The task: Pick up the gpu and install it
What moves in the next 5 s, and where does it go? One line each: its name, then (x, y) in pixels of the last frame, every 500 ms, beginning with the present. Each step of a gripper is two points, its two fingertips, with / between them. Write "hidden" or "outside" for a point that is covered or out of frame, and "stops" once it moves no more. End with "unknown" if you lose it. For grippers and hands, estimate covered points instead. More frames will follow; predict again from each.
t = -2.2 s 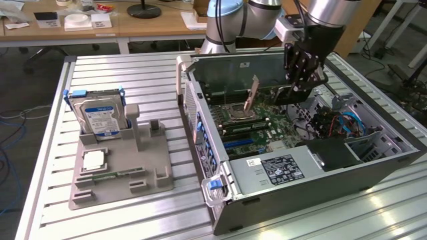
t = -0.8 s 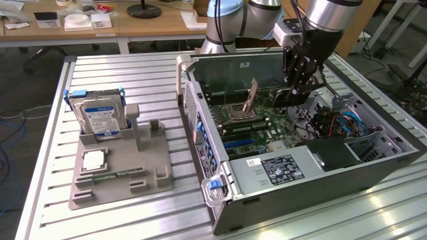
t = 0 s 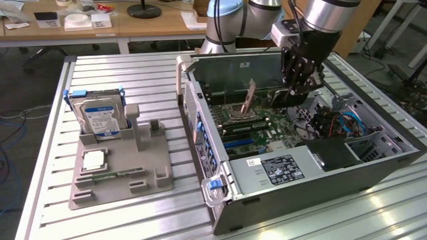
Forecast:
graphics card with metal bracket: (274, 100) (273, 101) (272, 102) (271, 103) (270, 104) (269, 105) (268, 106) (268, 108) (268, 109) stops
gripper: (284, 94)/(288, 99) (283, 95)/(286, 100) (283, 96)/(286, 101) (282, 97)/(285, 103) (281, 98)/(284, 103) (280, 98)/(283, 103) (278, 100)/(282, 106) (278, 102)/(281, 107) (278, 103)/(281, 109) (277, 106)/(280, 111) (276, 107)/(279, 112)

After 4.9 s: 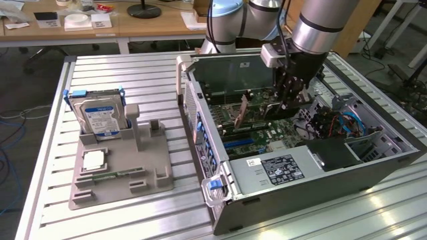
graphics card with metal bracket: (266, 112) (266, 112) (265, 113) (265, 114) (264, 115) (263, 115) (263, 116) (262, 116) (260, 117) stops
gripper: (277, 107)/(280, 112) (276, 107)/(279, 112) (276, 107)/(279, 112) (274, 108)/(277, 114) (274, 109)/(277, 114) (274, 109)/(277, 115) (273, 110)/(276, 115) (272, 111)/(275, 116) (271, 112)/(274, 117) stops

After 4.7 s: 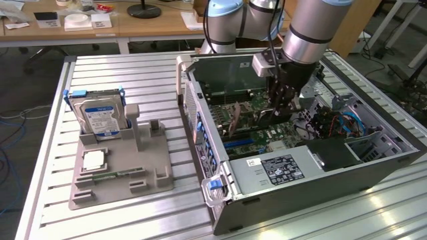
graphics card with metal bracket: (260, 118) (259, 119) (257, 120) (256, 121) (256, 121) (255, 121) (253, 121) (252, 122) stops
gripper: (270, 113)/(273, 118) (270, 114)/(273, 119) (268, 114)/(271, 119) (266, 114)/(269, 120) (266, 114)/(269, 120) (264, 115)/(267, 120) (263, 115)/(266, 121) stops

